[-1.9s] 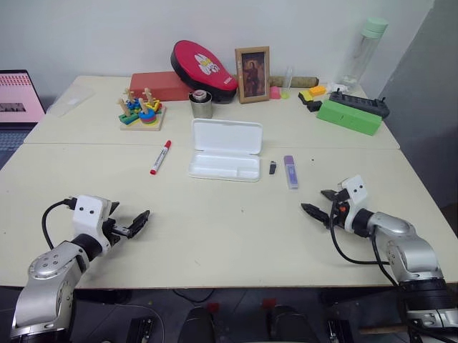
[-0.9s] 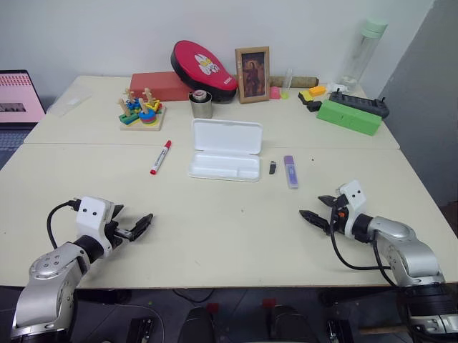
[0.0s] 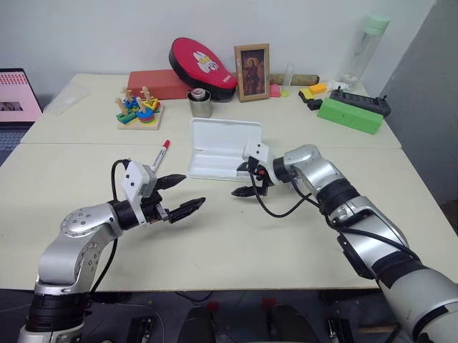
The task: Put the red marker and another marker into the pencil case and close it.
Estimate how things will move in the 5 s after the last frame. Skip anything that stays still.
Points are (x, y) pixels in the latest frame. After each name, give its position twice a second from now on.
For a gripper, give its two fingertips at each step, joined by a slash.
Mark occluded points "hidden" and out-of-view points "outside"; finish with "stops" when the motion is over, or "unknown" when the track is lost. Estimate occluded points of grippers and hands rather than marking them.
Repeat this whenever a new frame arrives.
white plastic pencil case: (225, 149) (223, 150) (228, 152) (223, 149) (223, 181) (217, 193) (216, 197) stops
left gripper: (186, 177)/(205, 199) (188, 171)/(209, 191) (188, 171)/(209, 191) (177, 180)/(200, 199) (155, 207)/(179, 227) (150, 213)/(174, 233) (151, 210)/(175, 230) (164, 197)/(186, 219) (193, 172)/(214, 196) (143, 145)/(171, 153) (133, 158)/(162, 161)
right gripper: (237, 169)/(231, 194) (239, 174)/(234, 197) (238, 177)/(235, 184) (237, 177)/(235, 183) (244, 208)/(244, 214) (240, 219)/(241, 229) (235, 221)/(236, 237) (249, 198)/(243, 217) (287, 144)/(265, 156) (260, 128)/(242, 153) (239, 122)/(222, 155)

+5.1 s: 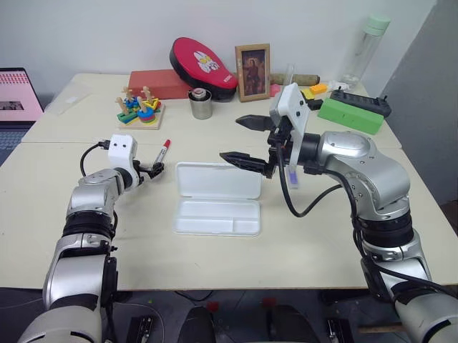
red-capped marker: (160, 156) (161, 156) (188, 146) (214, 135) (229, 171) (225, 192) (222, 209) stops
left gripper: (135, 162)/(163, 166) (151, 165)/(162, 167) (173, 154)/(182, 159) (195, 142)/(202, 151) (212, 172)/(215, 182) (211, 187)/(213, 201) (211, 199)/(212, 218) (221, 168)/(231, 193) (228, 129)/(248, 154) (221, 119)/(245, 140) (223, 132)/(243, 154)
right gripper: (235, 121)/(219, 154) (238, 117)/(220, 152) (250, 123)/(236, 159) (261, 128)/(252, 167) (269, 136)/(262, 175) (270, 141)/(262, 179) (271, 145)/(262, 182) (278, 140)/(262, 168) (295, 147)/(270, 160) (301, 161)/(273, 166) (303, 170)/(286, 171)

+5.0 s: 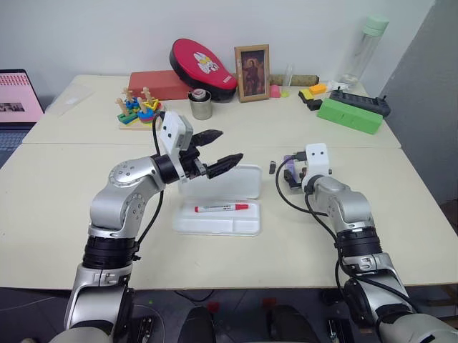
flat purple marker: (291, 172) (291, 153) (292, 128) (263, 112) (239, 157) (214, 203) (205, 222) (205, 224) (205, 227) stops
left gripper: (223, 132)/(243, 154) (217, 139)/(237, 161) (210, 143)/(229, 166) (186, 161)/(207, 183) (163, 179)/(187, 199) (141, 197)/(167, 216) (141, 195)/(167, 215) (160, 178)/(185, 199) (187, 154)/(210, 175) (205, 141)/(228, 161) (214, 133)/(239, 152)
right gripper: (303, 170)/(286, 171) (301, 155)/(287, 157) (301, 134)/(289, 137) (272, 111)/(263, 123) (245, 155)/(238, 166) (217, 199)/(214, 209) (207, 196)/(202, 211) (210, 146)/(198, 174) (240, 88)/(218, 114) (268, 132)/(247, 146) (282, 159)/(264, 166)

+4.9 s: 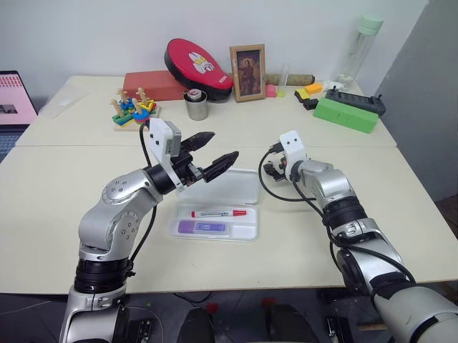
small black eraser: (269, 167) (270, 167) (276, 144) (264, 169) (245, 219) (246, 223) (246, 227) stops
left gripper: (215, 133)/(239, 152) (214, 132)/(238, 151) (205, 135)/(228, 156) (193, 161)/(211, 187) (184, 189)/(195, 220) (177, 182)/(192, 211) (170, 176)/(188, 203) (157, 168)/(178, 191) (142, 168)/(165, 186) stops
right gripper: (283, 159)/(264, 166) (277, 162)/(266, 167) (280, 140)/(273, 145) (266, 166)/(262, 171) (246, 216)/(244, 222) (244, 186)/(238, 200) (241, 156)/(232, 179) (242, 132)/(231, 155) (236, 149)/(232, 156) (227, 175)/(225, 178) (227, 181)/(225, 184)

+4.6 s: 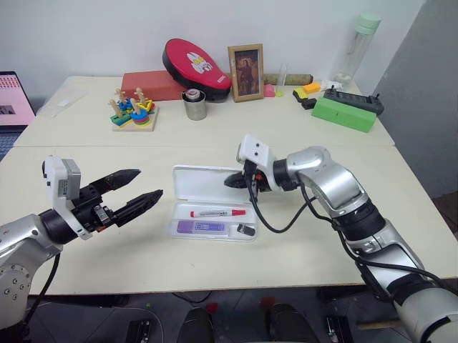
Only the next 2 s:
white plastic pencil case: (215, 203) (214, 207) (213, 212) (211, 221) (211, 220)
left gripper: (141, 171)/(163, 191) (142, 169)/(164, 189) (143, 166)/(165, 187) (152, 184)/(171, 207) (152, 180)/(171, 202)
right gripper: (225, 180)/(224, 184) (227, 181)/(226, 185) (229, 181)/(227, 186) (228, 211)/(226, 214) (229, 212)/(228, 216)

